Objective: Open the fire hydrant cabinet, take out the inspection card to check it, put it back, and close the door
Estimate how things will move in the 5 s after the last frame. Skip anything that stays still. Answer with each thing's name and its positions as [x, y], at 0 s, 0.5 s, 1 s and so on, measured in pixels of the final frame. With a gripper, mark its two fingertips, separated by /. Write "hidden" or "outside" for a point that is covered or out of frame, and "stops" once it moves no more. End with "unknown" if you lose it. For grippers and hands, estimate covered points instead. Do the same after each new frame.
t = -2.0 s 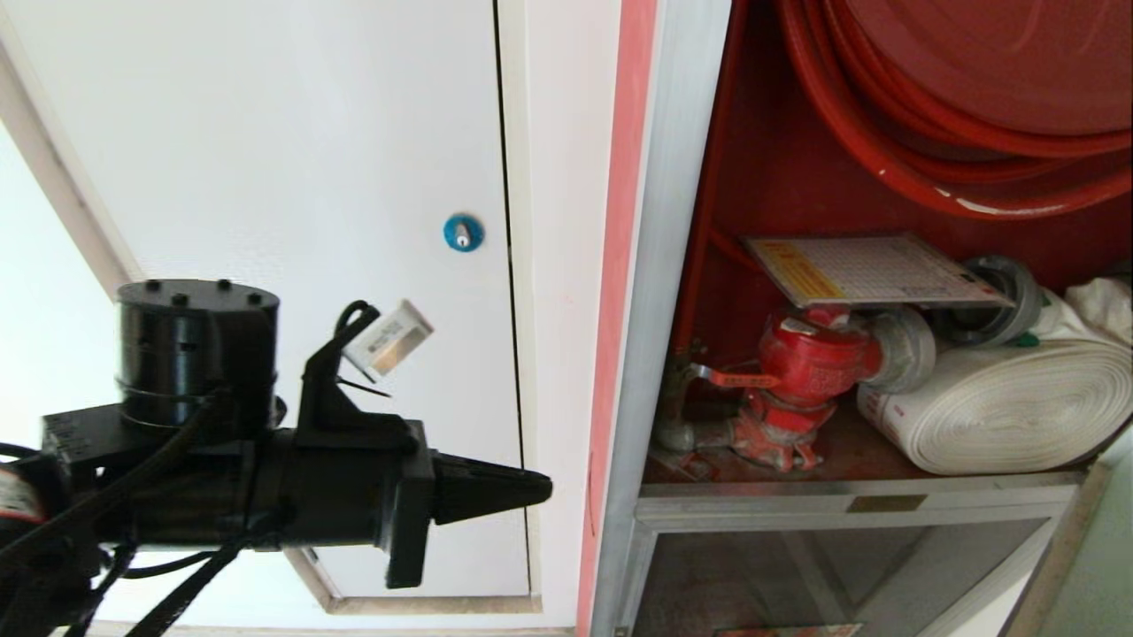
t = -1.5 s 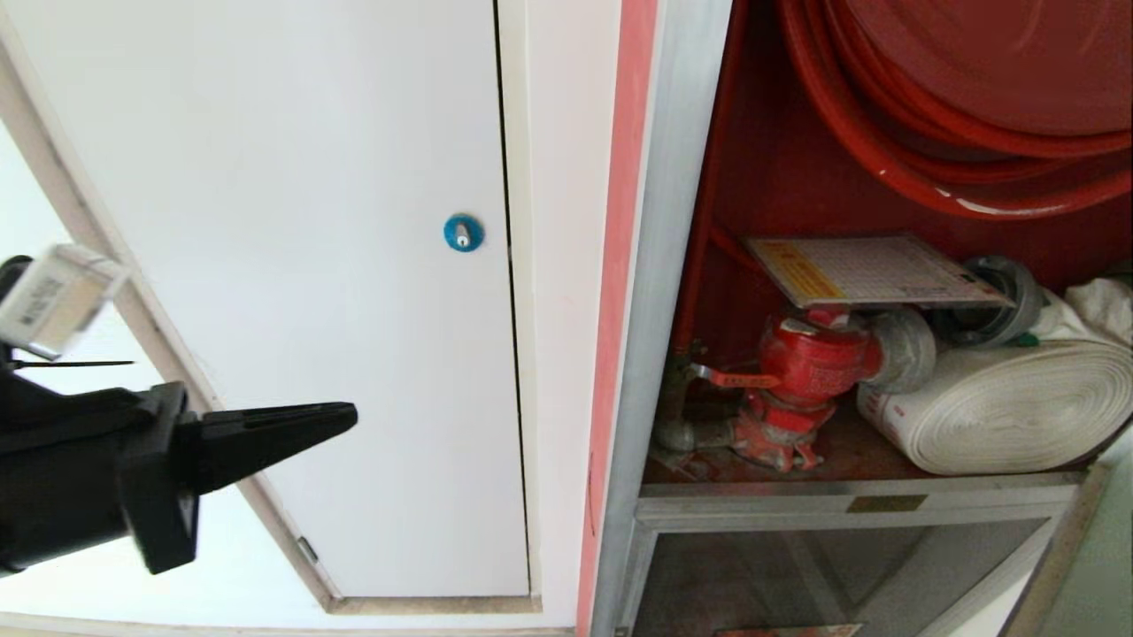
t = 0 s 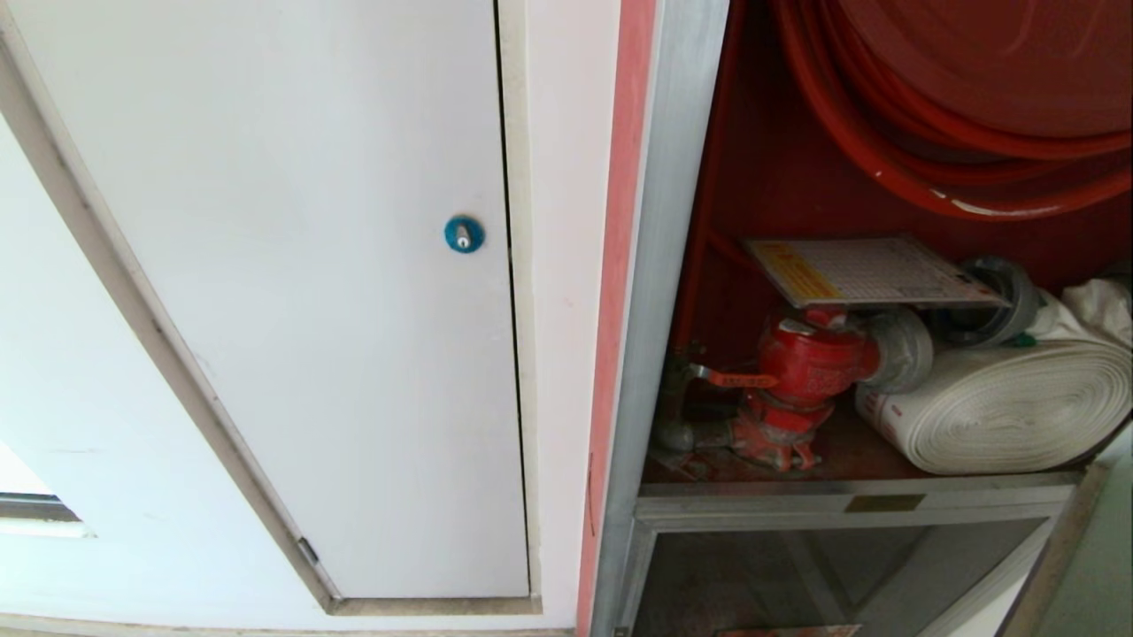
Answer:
metal-framed glass cabinet door: [1091, 559] [1091, 559] [1091, 559] [1091, 559] [1091, 559] [1061, 524] [1032, 452] [1008, 369] [988, 297] stops
robot's right gripper: [1079, 635]/[1082, 634] [1079, 635]/[1082, 634] [1079, 635]/[1081, 634] [1079, 635]/[1081, 634] [1079, 635]/[1081, 634] [1079, 635]/[1081, 635] [1079, 635]/[1081, 635] [1079, 635]/[1082, 634] [1084, 634]/[1086, 634] outside outside

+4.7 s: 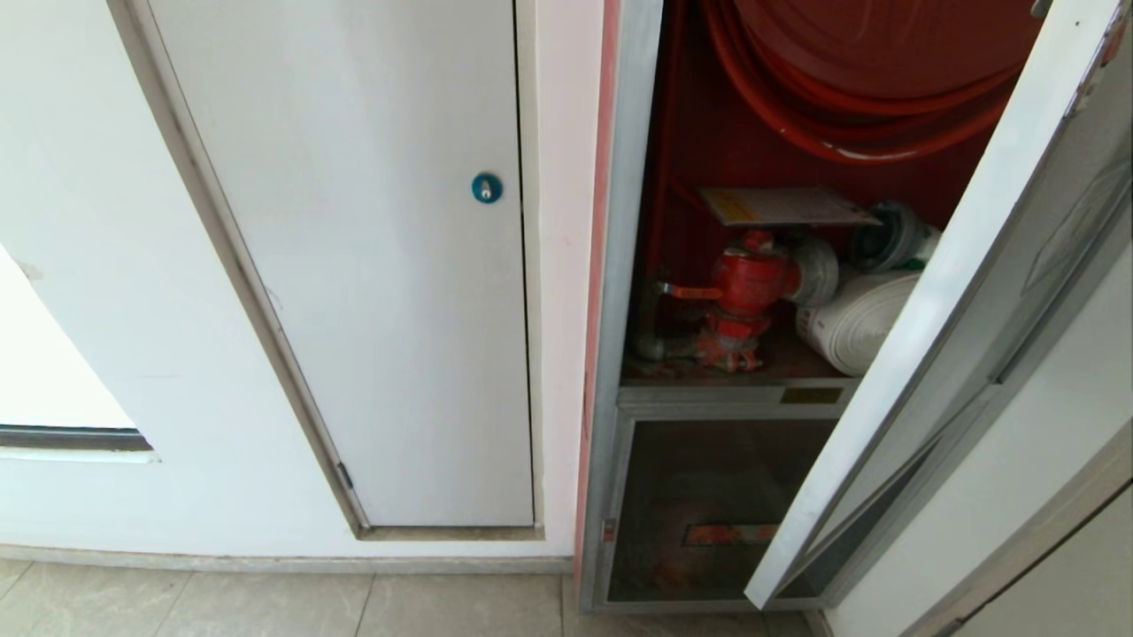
metal-framed glass cabinet door: [988, 297] [988, 297] [988, 297] [988, 297] [988, 297] [988, 297] [988, 297] [988, 297] [989, 297] [992, 355] [1010, 420]
robot's right gripper: outside [1090, 392]/[1091, 391] [975, 370]/[975, 369] [882, 357]/[883, 356] [829, 299]/[832, 299] [798, 300]/[800, 300] [804, 277]/[807, 277] [807, 263]/[809, 264] [811, 259]/[814, 260] [835, 264]/[838, 264] [897, 278]/[900, 278]

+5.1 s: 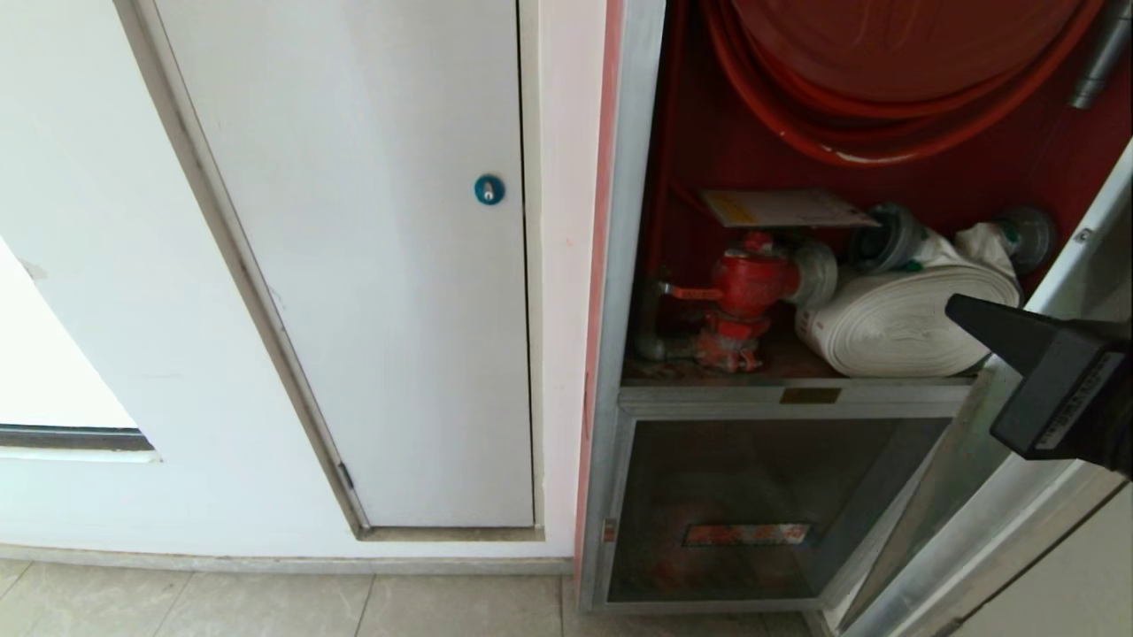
metal-framed glass cabinet door: [1018, 435] [1034, 446] [1048, 445] [1057, 434] [1061, 421] [1063, 409] [1065, 400] [1066, 394] stops
robot's right gripper: [912, 283]/[915, 283] [955, 301]/[958, 302] [1003, 312]/[1006, 312] [1069, 342]/[1072, 342] [1126, 366]/[1129, 367] outside outside outside outside outside outside

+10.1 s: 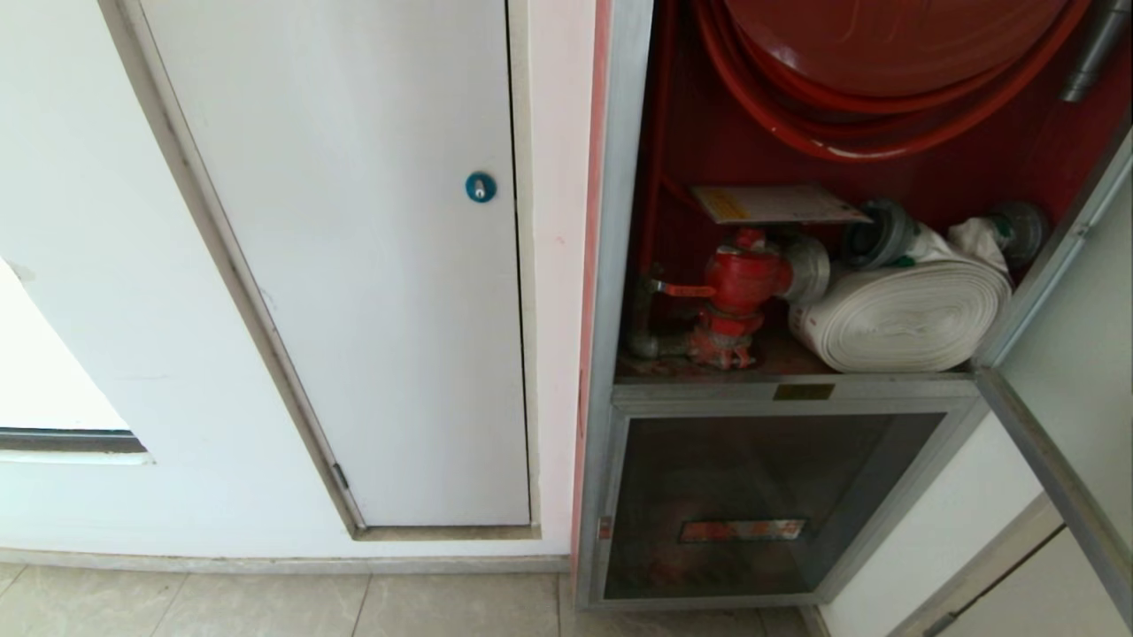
robot's right gripper: outside outside outside outside outside outside outside outside [1128, 628]/[1130, 627] [1087, 623]/[1089, 623] [1074, 635]/[1077, 634]

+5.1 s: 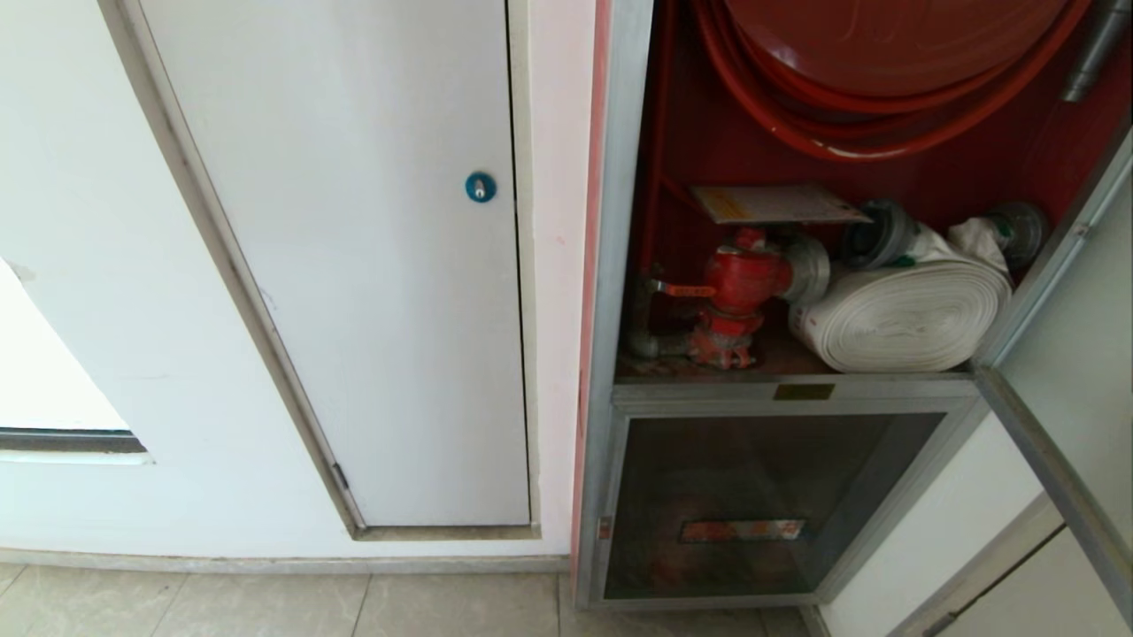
metal-framed glass cabinet door: [1078, 380] [1078, 380] [1081, 387] [1094, 416] [1112, 453] hidden hidden hidden hidden hidden hidden
robot's right gripper: [1074, 635]/[1077, 634] [1074, 635]/[1076, 635] [1074, 635]/[1077, 635] [1074, 635]/[1076, 634] [1074, 635]/[1076, 634] [1074, 635]/[1076, 634] [1074, 635]/[1077, 634] [1074, 635]/[1077, 634] [1073, 635]/[1075, 635] [1112, 634]/[1114, 633] outside

